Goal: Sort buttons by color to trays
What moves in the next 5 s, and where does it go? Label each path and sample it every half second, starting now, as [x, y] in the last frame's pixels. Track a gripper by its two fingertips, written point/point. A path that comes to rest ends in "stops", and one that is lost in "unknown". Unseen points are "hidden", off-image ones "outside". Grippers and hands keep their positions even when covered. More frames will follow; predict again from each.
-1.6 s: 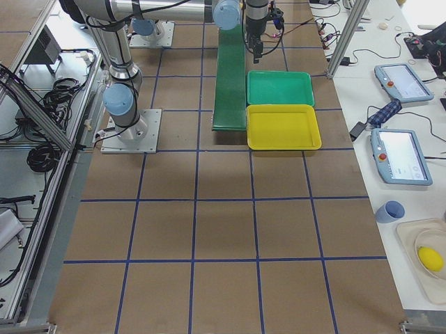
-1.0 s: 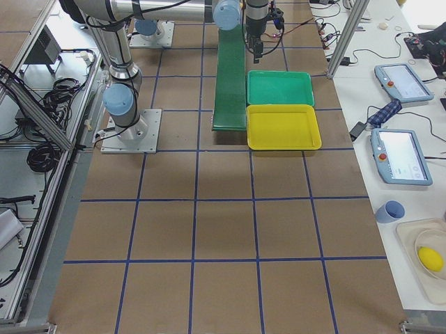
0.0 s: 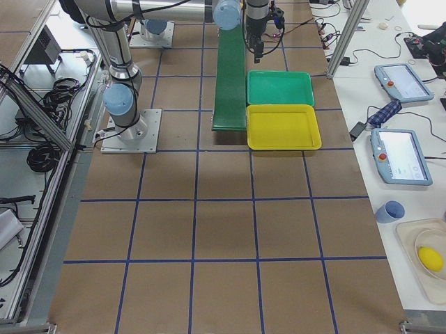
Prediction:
robot's left gripper: outside outside outside outside outside outside/[224, 5] [210, 1]/[220, 7] [209, 4]/[219, 10] [208, 8]/[216, 13] [212, 8]/[218, 11] [231, 5]/[238, 6]

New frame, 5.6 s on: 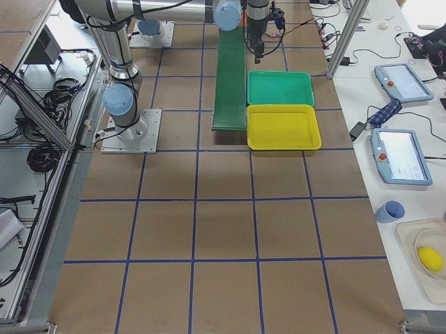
plain orange cylinder: hidden hidden [233, 29] [232, 32] [232, 33] [233, 35] [233, 36] [233, 37] [233, 39] [232, 41] [232, 43]
robot's left gripper: [241, 18]/[249, 19] [233, 24]/[241, 26] [229, 26]/[238, 29] [233, 10]/[247, 15] outside outside [270, 1]/[275, 7] [264, 3]/[269, 9] [261, 5]/[264, 8] outside/[267, 0] outside/[261, 1]

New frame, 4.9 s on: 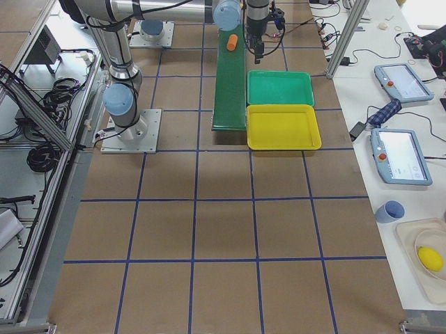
plain orange cylinder: [232, 42] [232, 44] [232, 46] [232, 49] [232, 51] [232, 53] [232, 55] [232, 57] [231, 59] [231, 62] [231, 64]
orange cylinder with white print: hidden hidden hidden [231, 33] [232, 35] [232, 37] [232, 39] [232, 40] [231, 42] [231, 45] [231, 47]
robot's left gripper: outside [242, 4]/[248, 9] [234, 21]/[241, 25] [230, 28]/[238, 32] [240, 9]/[250, 16] outside/[264, 5] [264, 6]/[262, 13] [265, 13]/[259, 20] [265, 15]/[258, 21] stops

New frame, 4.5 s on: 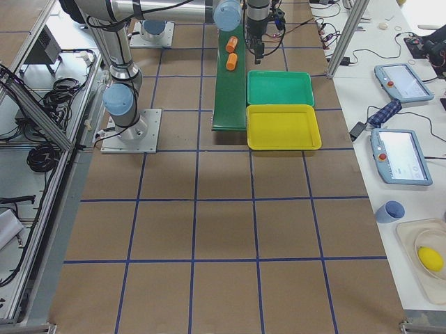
plain orange cylinder: [231, 62] [231, 64] [231, 66] [231, 68] [231, 70] [231, 73] [231, 75] [231, 77] [231, 79] [231, 82] [231, 84]
orange cylinder with white print: [231, 45] [231, 47] [231, 49] [231, 51] [231, 53] [231, 55] [231, 57] [231, 58] [231, 60] [231, 62] [231, 65]
robot's left gripper: [264, 17]/[258, 23] [264, 17]/[259, 23] [263, 18]/[260, 21] [260, 15]/[258, 17] [249, 17]/[250, 20] [236, 27]/[237, 29] [238, 32]/[238, 35] [245, 19]/[247, 26] [263, 2]/[264, 9] [265, 5]/[266, 12] [264, 10]/[265, 16]

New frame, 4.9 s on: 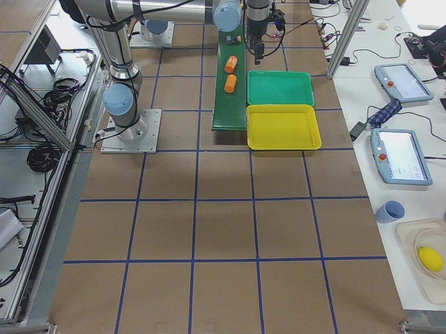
plain orange cylinder: [231, 83] [230, 86] [230, 88] [230, 90] [230, 93] [230, 95] [230, 98] [230, 100] [230, 103] [230, 105] [230, 108]
orange cylinder with white print: [231, 64] [231, 66] [231, 69] [231, 71] [231, 73] [230, 75] [230, 77] [229, 80] [229, 82] [229, 84] [229, 86]
robot's left gripper: [265, 9]/[265, 15] [264, 13]/[264, 16] [259, 14]/[259, 16] [244, 20]/[246, 24] [239, 29]/[240, 32] [241, 21]/[244, 28] outside/[252, 7] [251, 1]/[251, 7] [247, 3]/[252, 11] [247, 7]/[255, 13] [246, 11]/[254, 16]
robot's right gripper: [253, 49]/[257, 64] [252, 49]/[257, 63] [252, 50]/[257, 64] [253, 50]/[257, 64] [252, 47]/[256, 63] [237, 59]/[240, 74] [226, 70]/[229, 84] [227, 74]/[229, 87] [232, 74]/[232, 86] [232, 75]/[231, 87] [228, 77]/[228, 89]

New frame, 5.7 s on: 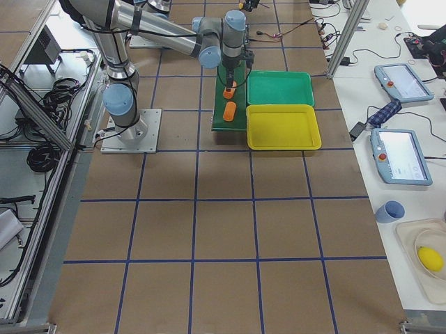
plain orange cylinder: [229, 111] [229, 114] [229, 116] [229, 119] [229, 123] [223, 135] [216, 147] [215, 150] stops
orange cylinder with white print: [229, 90] [229, 92] [229, 95] [229, 97] [229, 100] [229, 102] [229, 105] [229, 106] [229, 109] [229, 112] [229, 114]
small black push button: hidden hidden hidden hidden [233, 71] [233, 72] [233, 74] [233, 76] [233, 78] [233, 80] [233, 82]
robot's left gripper: [247, 9]/[251, 12] [243, 13]/[244, 16] [237, 26]/[238, 30] [235, 29]/[236, 34] [242, 8]/[244, 16] outside/[258, 1] outside/[256, 4] [246, 3]/[251, 9] [247, 4]/[249, 7] [253, 0]/[254, 3] [248, 12]/[250, 14]

